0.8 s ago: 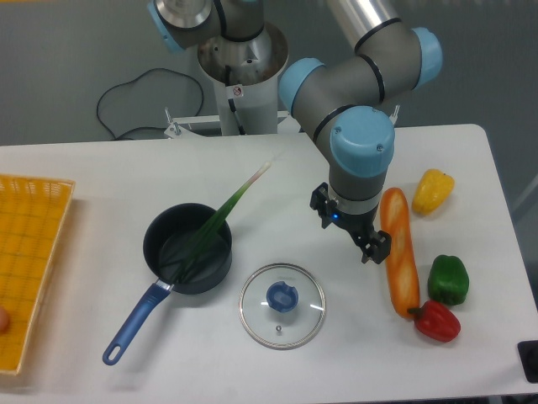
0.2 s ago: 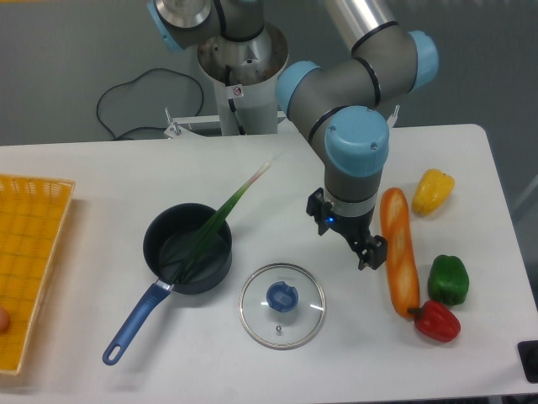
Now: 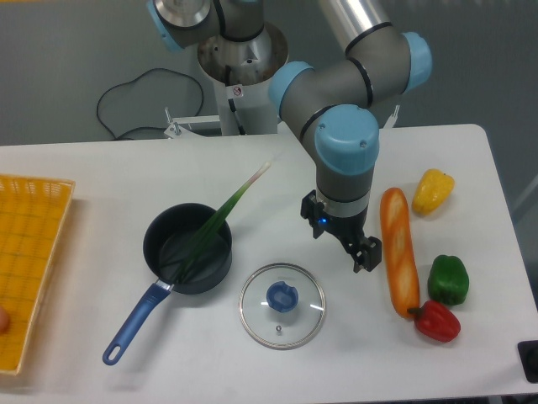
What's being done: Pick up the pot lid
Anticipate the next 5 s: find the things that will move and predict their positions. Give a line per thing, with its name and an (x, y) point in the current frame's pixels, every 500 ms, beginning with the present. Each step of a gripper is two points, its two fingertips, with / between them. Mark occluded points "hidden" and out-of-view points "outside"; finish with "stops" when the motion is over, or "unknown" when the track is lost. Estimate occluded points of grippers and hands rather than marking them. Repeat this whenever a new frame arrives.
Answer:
gripper: (357, 269)/(320, 237) (344, 258)/(305, 229) (324, 258)/(281, 236) (313, 265)/(272, 243) (304, 279)/(263, 258) (306, 290)/(266, 269) (309, 299)/(269, 278) (308, 302)/(269, 281) (306, 303)/(266, 284) (304, 305)/(264, 286) (300, 308)/(260, 288)

